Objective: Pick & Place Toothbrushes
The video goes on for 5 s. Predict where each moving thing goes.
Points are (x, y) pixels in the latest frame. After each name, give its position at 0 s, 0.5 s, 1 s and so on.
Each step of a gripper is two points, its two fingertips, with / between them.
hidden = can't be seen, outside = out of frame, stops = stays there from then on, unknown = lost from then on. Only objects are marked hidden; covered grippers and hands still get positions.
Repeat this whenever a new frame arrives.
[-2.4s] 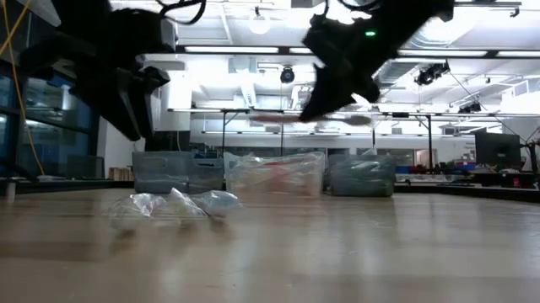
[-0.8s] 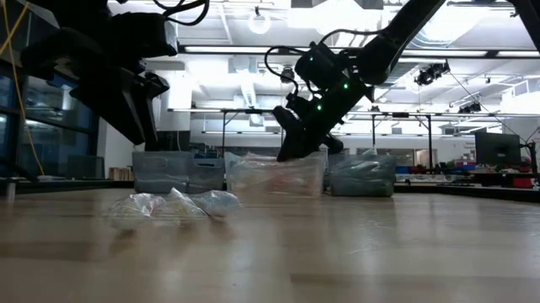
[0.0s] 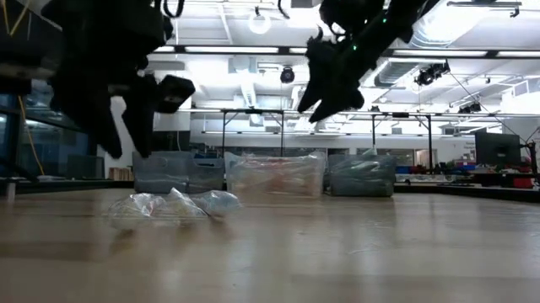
wrapped orange toothbrush: (138, 208) (138, 208) (134, 207) (116, 202) (126, 188) (178, 158) (201, 144) (207, 143) (207, 142) (236, 134) (266, 126)
wrapped blue toothbrush: (209, 202) (209, 202) (213, 202) (233, 201) (245, 200) stops
wrapped orange toothbrush with yellow bristles: (175, 205) (175, 205) (179, 205) (199, 205) (211, 205) stops
robot's left gripper: (147, 155)/(123, 156) (162, 185)/(120, 191) (148, 204)/(112, 210) (95, 212)/(90, 212) (67, 169)/(65, 168) (147, 151)/(145, 151) (164, 151)/(162, 151) (176, 150)/(175, 149) (176, 150)/(174, 150) (158, 143)/(142, 143) (153, 137)/(140, 137)
robot's right gripper: (298, 114)/(309, 124) (297, 97)/(307, 110) (296, 92)/(306, 104) (298, 82)/(306, 97) (303, 56)/(308, 79) (318, 83)/(315, 103) (267, 120)/(271, 120) (249, 135)/(259, 141) (254, 138)/(255, 139) (263, 150)/(264, 150) (295, 110)/(296, 110)

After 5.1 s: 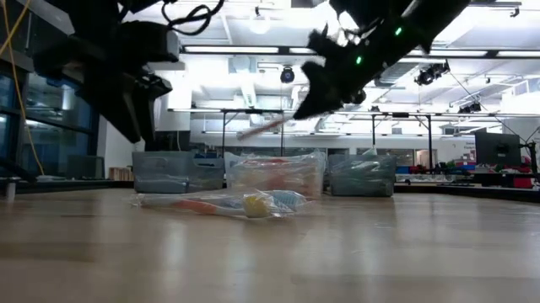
wrapped orange toothbrush: (272, 125) (274, 136) (276, 147) (277, 154) stops
wrapped blue toothbrush: (245, 200) (245, 200) (245, 200) (245, 200) (245, 200) (245, 200) (244, 200) (242, 199) (240, 197) (223, 166) (198, 115)
robot's left gripper: (151, 141)/(139, 141) (150, 149)/(138, 148) (153, 147)/(141, 147) (153, 147)/(142, 147) (180, 142)/(165, 143) (209, 165)/(188, 168) (214, 189)/(191, 194) (212, 205)/(191, 209) (202, 206)/(200, 206) (173, 167)/(172, 167) (177, 109)/(177, 109)
robot's right gripper: (295, 115)/(296, 115) (296, 140)/(297, 140) (293, 149)/(299, 151) (297, 131)/(311, 137) (319, 115)/(332, 124) (327, 95)/(338, 109) (329, 74)/(340, 91) (333, 64)/(343, 83) stops

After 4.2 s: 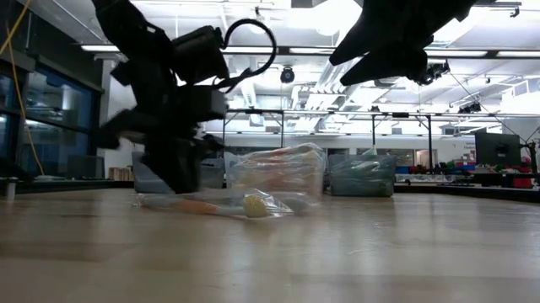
wrapped blue toothbrush: (239, 197) (213, 146) (191, 119) (181, 154) (178, 166) stops
wrapped orange toothbrush with yellow bristles: (211, 205) (211, 205) (211, 205) (211, 205) (211, 205) (211, 205) (211, 205) (211, 205) (213, 205) (220, 188) (231, 162)
robot's left gripper: (196, 203)/(193, 203) (174, 131)/(174, 131) (171, 119)/(172, 119) (162, 154)/(163, 154) (162, 159)/(165, 161) (170, 136)/(170, 133) (180, 122)/(164, 119) (175, 161)/(134, 161) (168, 203)/(140, 208) (151, 206)/(148, 207) (172, 169)/(171, 169)
robot's right gripper: (331, 63)/(342, 82) (332, 64)/(342, 82) (331, 62)/(341, 81) (331, 62)/(341, 81) (331, 62)/(341, 81) (331, 62)/(341, 81) (331, 62)/(341, 81) (331, 62)/(341, 81) (331, 62)/(341, 81) (335, 58)/(344, 79) (360, 56)/(361, 81)

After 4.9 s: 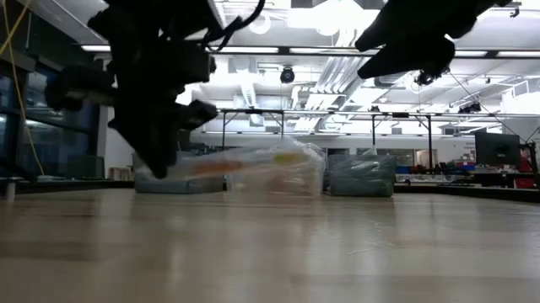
wrapped orange toothbrush with yellow bristles: (228, 166) (241, 146) (255, 127) (258, 124) (259, 128) (264, 126) (282, 105) (290, 111) (280, 145) (277, 153) (276, 154)
robot's left gripper: (166, 179)/(164, 179) (196, 141)/(195, 141) (196, 140)/(195, 140) (196, 140)/(195, 140) (197, 139)/(196, 139) (201, 140)/(180, 140) (173, 120)/(154, 119) (165, 127)/(153, 125) stops
robot's right gripper: (356, 49)/(360, 74) (346, 79)/(342, 96) (302, 103)/(310, 115) (291, 105)/(296, 116) (297, 115)/(297, 116) (298, 116)/(298, 117) (310, 104)/(310, 104) (308, 99)/(308, 99) (297, 141)/(297, 141) (300, 152)/(300, 152) (297, 143)/(304, 146)

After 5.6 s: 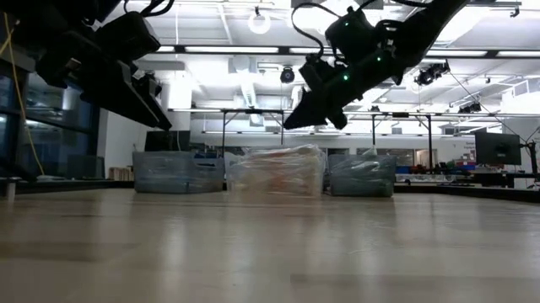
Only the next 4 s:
robot's left gripper: (170, 127)/(158, 124) (169, 127)/(158, 124) (169, 128)/(158, 125) (172, 116)/(162, 112) (167, 103)/(163, 100) (151, 103)/(147, 98) (142, 106)/(141, 103) (134, 108)/(134, 107) (129, 112)/(124, 110)
robot's right gripper: (284, 125)/(285, 126) (288, 151)/(288, 151) (286, 154)/(286, 154) (287, 116)/(287, 116) (314, 62)/(314, 62) (350, 67)/(350, 67) (399, 59)/(399, 59) (419, 64)/(419, 64) (426, 66)/(426, 66)

